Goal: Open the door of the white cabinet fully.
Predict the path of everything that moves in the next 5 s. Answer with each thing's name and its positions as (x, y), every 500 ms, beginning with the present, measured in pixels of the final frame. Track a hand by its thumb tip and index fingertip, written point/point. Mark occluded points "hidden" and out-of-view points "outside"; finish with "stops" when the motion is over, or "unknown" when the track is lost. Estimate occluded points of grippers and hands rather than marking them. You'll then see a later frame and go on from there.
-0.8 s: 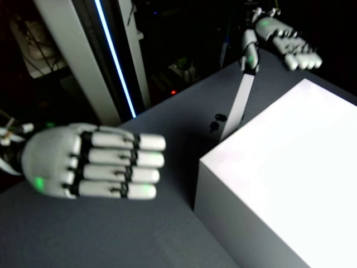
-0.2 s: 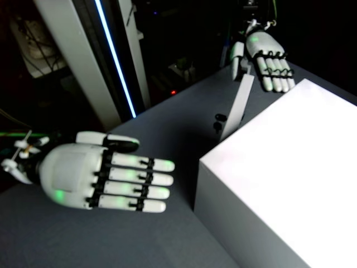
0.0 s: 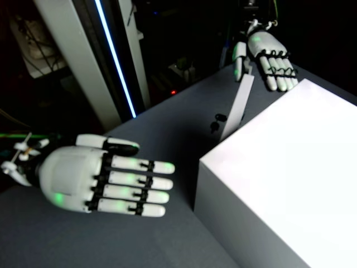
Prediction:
white cabinet door: (231, 124) (231, 124) (229, 124) (225, 123) (219, 124) (210, 125) (200, 128) (191, 130) (182, 135) (173, 139) (169, 141)
right robot hand: (238, 81)/(273, 90) (237, 92)/(261, 102) (228, 90)/(250, 103) (223, 89)/(243, 102) (218, 91)/(231, 104) (210, 94)/(217, 108) (202, 97)/(206, 111) (194, 100)/(196, 114) (185, 104)/(184, 115) (177, 107)/(172, 117) (172, 109)/(168, 120)

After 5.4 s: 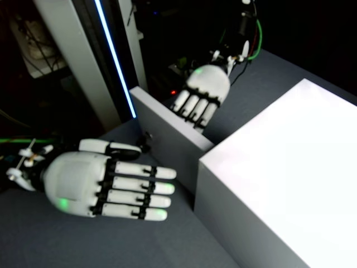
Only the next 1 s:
left robot hand: (141, 151)/(176, 174) (140, 155)/(175, 179) (141, 156)/(175, 182)
right robot hand: (173, 107)/(169, 118) (205, 93)/(204, 113) (235, 82)/(254, 92)

